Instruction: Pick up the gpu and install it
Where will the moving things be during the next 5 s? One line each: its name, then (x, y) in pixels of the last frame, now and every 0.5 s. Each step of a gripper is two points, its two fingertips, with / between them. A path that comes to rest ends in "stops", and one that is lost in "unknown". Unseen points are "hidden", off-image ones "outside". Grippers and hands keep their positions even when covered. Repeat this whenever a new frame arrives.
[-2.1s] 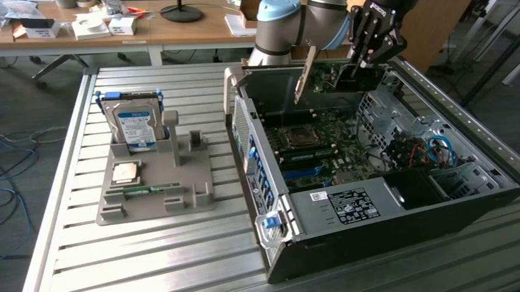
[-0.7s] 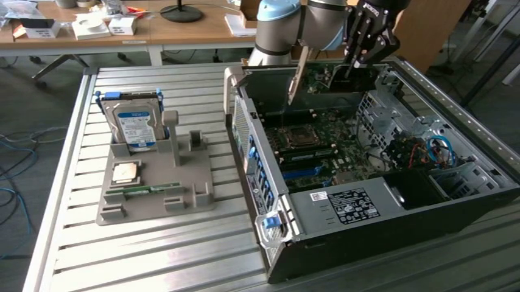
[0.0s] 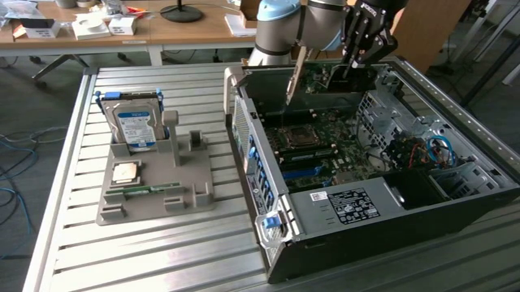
graphics card with metal bracket: (331, 78) (330, 78) (330, 78) (329, 78) (328, 78) (327, 79) (325, 79) stops

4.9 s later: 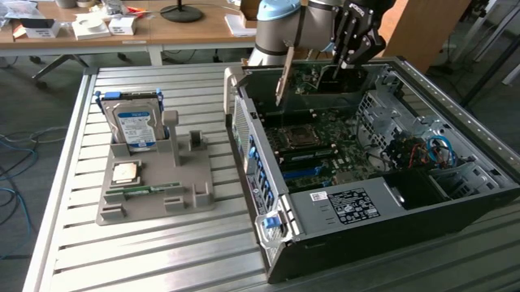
graphics card with metal bracket: (321, 79) (320, 79) (319, 79) (317, 80) (317, 81) (317, 82) (317, 83) (317, 84) (317, 86) stops
gripper: (334, 70)/(338, 75) (334, 70)/(338, 76) (332, 70)/(336, 76) (330, 70)/(334, 76) (330, 71)/(334, 76) (330, 72)/(334, 77) (330, 73)/(334, 78) (330, 75)/(334, 80) (329, 77)/(333, 82) stops

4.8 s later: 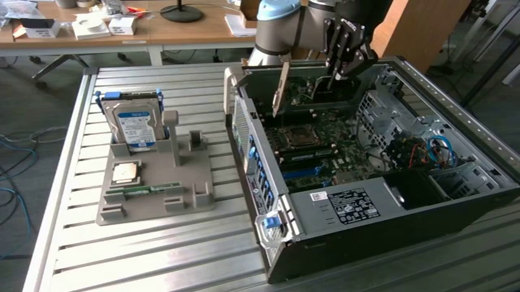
graphics card with metal bracket: (316, 89) (316, 90) (316, 92) (315, 96) (314, 100) (313, 103) stops
gripper: (329, 80)/(333, 86) (329, 81)/(333, 86) (329, 82)/(333, 88) (327, 87)/(331, 93) (326, 91)/(330, 97) (325, 95)/(329, 101) stops

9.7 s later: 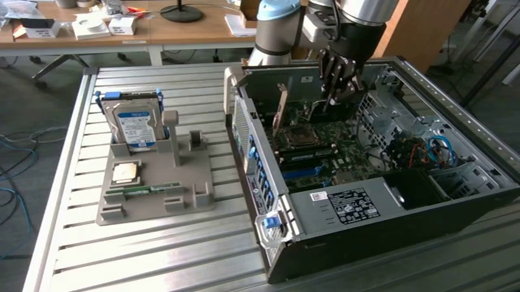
graphics card with metal bracket: (313, 113) (313, 115) (313, 117) (313, 118) (314, 120) (315, 122) (316, 124) (318, 127) (319, 129) stops
gripper: (325, 103)/(328, 109) (325, 104)/(328, 109) (324, 108)/(328, 113) (324, 108)/(328, 114) (325, 110)/(329, 115) (327, 112)/(330, 118) (329, 115)/(332, 121) (330, 117)/(334, 123) (332, 119)/(336, 125) stops

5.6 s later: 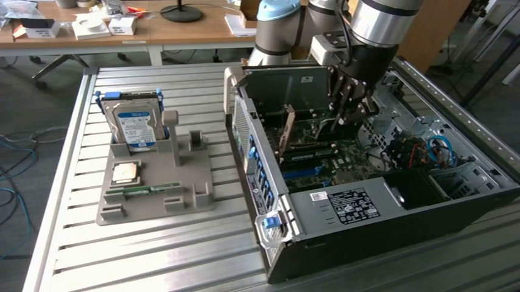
graphics card with metal bracket: (320, 131) (320, 132) (319, 133) (319, 133) (318, 134) (318, 135) (317, 137) (316, 140) stops
gripper: (333, 122)/(337, 128) (332, 122)/(336, 128) (332, 122)/(336, 128) (332, 123)/(336, 129) (332, 123)/(336, 129) (331, 124)/(335, 130) (331, 126)/(335, 132) (330, 129)/(334, 135) stops

